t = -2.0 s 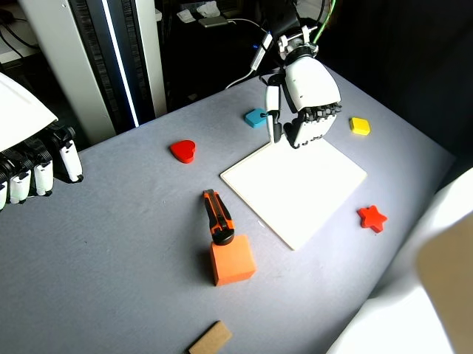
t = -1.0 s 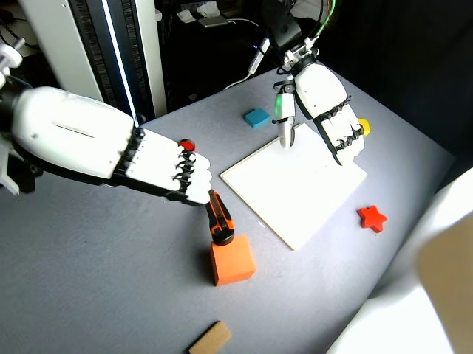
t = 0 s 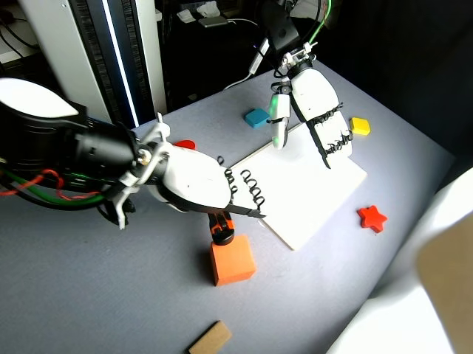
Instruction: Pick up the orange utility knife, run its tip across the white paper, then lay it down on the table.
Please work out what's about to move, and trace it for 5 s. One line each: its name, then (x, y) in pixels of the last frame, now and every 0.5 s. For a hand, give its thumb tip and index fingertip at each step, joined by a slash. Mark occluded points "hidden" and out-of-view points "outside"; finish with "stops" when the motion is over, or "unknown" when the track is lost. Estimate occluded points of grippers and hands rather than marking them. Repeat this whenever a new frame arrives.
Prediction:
orange and black utility knife: (219, 217) (219, 217) (219, 217) (219, 217) (219, 217) (228, 213) (222, 214) (217, 208) (259, 181) (272, 171) (285, 162)
orange cube: (232, 260) (232, 260) (232, 260) (232, 260) (232, 260) (234, 260) (211, 266) stops
left robot hand: (207, 206)/(251, 190) (205, 218)/(255, 201) (206, 221)/(254, 205) (208, 223)/(255, 208) (211, 225)/(256, 211) (220, 222)/(250, 213) (222, 221)/(234, 206) (224, 218)/(233, 200) (271, 200)/(273, 184) (290, 190)/(282, 176) (310, 179)/(292, 167)
right robot hand: (278, 148)/(330, 168) (273, 147)/(324, 169) (272, 148)/(323, 170) (273, 148)/(325, 170) (274, 149)/(326, 170) (273, 149)/(324, 170) (275, 149)/(326, 170) (279, 151)/(330, 171) (318, 160)/(372, 170) (326, 162)/(381, 171) (334, 164)/(391, 172)

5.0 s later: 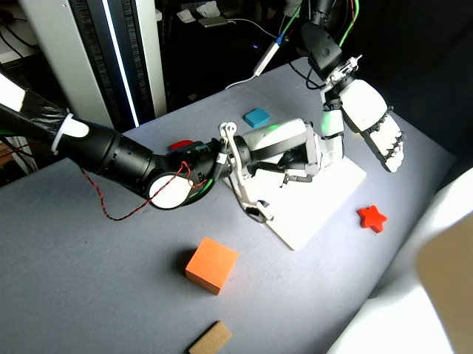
orange and black utility knife: (285, 162) (277, 156) (271, 153) (262, 159) (250, 167) (224, 178) (197, 189) (185, 198) (194, 203) (201, 208) (205, 212)
orange cube: (211, 266) (211, 266) (211, 266) (211, 266) (211, 266) (211, 266) (211, 266) (213, 266) (217, 266) (220, 266) (222, 265)
left robot hand: (310, 179)/(292, 167) (298, 171)/(281, 160) (293, 167)/(276, 156) (285, 172)/(268, 161) (272, 179)/(257, 168) (239, 189)/(234, 176) (207, 200)/(211, 184) (188, 209)/(203, 191) (190, 217)/(219, 195) (180, 216)/(217, 193) (154, 202)/(191, 181)
right robot hand: (334, 164)/(391, 172) (337, 165)/(393, 172) (336, 165)/(391, 173) (335, 165)/(390, 173) (330, 165)/(386, 174) (312, 165)/(366, 180) (294, 164)/(347, 185) (278, 162)/(329, 189) (264, 159)/(315, 188) (257, 157)/(301, 183) (259, 155)/(288, 171)

